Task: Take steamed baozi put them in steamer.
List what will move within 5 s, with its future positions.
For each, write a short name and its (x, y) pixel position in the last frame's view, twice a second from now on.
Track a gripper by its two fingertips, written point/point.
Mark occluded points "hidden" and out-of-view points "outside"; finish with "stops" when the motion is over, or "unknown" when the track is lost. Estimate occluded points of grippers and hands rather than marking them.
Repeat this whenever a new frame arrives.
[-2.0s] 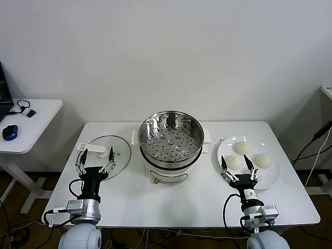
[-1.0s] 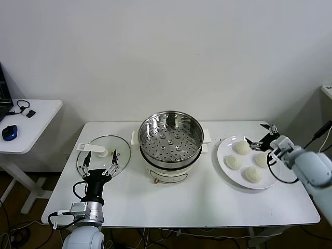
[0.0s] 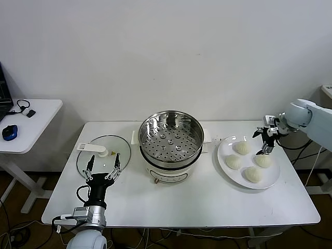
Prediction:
white baozi: (243, 148) (243, 148) (243, 148) (243, 148) (243, 147) (241, 142) (228, 125) (201, 112) (177, 114) (170, 119) (168, 125)
robot's right gripper: (254, 139)/(257, 156) (254, 135)/(258, 151) (245, 138)/(249, 153) (243, 140)/(247, 155) (244, 142)/(247, 155) (243, 139)/(246, 150) (230, 117)/(233, 130) (198, 103)/(205, 117) (173, 108)/(185, 117) (164, 116)/(177, 123) (162, 121)/(175, 127)

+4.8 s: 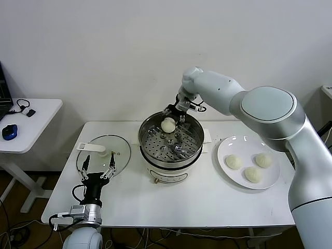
white baozi: (234, 162) (234, 162) (234, 162) (234, 162) (234, 162) (234, 162) (234, 162) (234, 162) (233, 161) (231, 159) (224, 146)
robot's right gripper: (163, 120)/(176, 126) (161, 119)/(176, 127) (162, 116)/(178, 125) (165, 115)/(182, 127) (199, 118)/(214, 134) (234, 134)/(242, 152) (241, 145)/(246, 162) (235, 151)/(239, 167) (233, 154)/(236, 170) (232, 157)/(234, 167) (226, 142)/(229, 153)

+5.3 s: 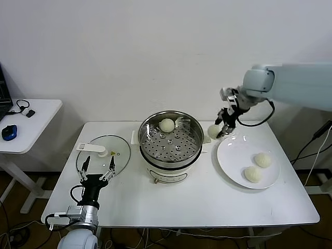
white baozi: (215, 131) (179, 123) (157, 133) (156, 135) (154, 137) stops
robot's right gripper: (215, 128)/(217, 139) (180, 119)/(182, 132) (158, 129)/(159, 141) (152, 134)/(154, 146) (154, 128)/(156, 144) (184, 116)/(189, 133) (232, 131)/(241, 149) (254, 153)/(264, 171) (255, 163)/(264, 181) (252, 165)/(261, 182) (251, 165)/(259, 182)

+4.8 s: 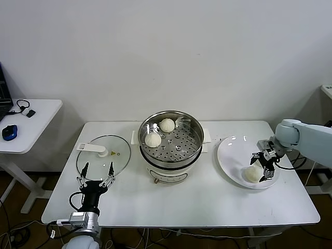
white baozi: (253, 174) (252, 174) (245, 162) (222, 140) (191, 133) (173, 148) (169, 152) stops
robot's right gripper: (251, 165)/(260, 183) (251, 167)/(257, 180) (245, 159)/(252, 172) (220, 131)/(231, 143) (184, 127)/(200, 136) (165, 144)/(182, 150) (162, 148)/(178, 152) (162, 145)/(182, 151) (190, 135)/(211, 144) (241, 127)/(256, 141) (263, 141)/(273, 158)

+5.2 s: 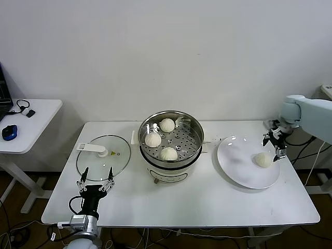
white baozi: (263, 160) (263, 160) (263, 160) (263, 159) (253, 141) (226, 127) (196, 126) (188, 135) (187, 137) stops
robot's right gripper: (265, 146)/(274, 162) (266, 150)/(274, 166) (263, 153)/(270, 169) (264, 154)/(269, 164) (254, 138)/(260, 149) (230, 123)/(235, 135) (200, 120)/(203, 133) (191, 129)/(193, 141) (189, 131)/(191, 144) (188, 120)/(189, 138) (191, 101)/(182, 118)

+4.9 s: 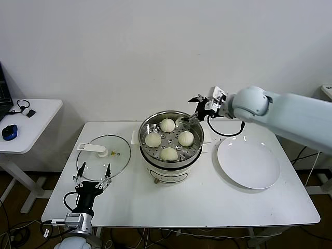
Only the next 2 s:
robot's left gripper: (86, 160)/(110, 161) (87, 163)/(110, 165) (88, 167)/(112, 169) stops
robot's right gripper: (189, 104)/(182, 122) (193, 91)/(177, 108) (233, 112)/(212, 119) (247, 157)/(225, 159) (249, 165)/(227, 166)

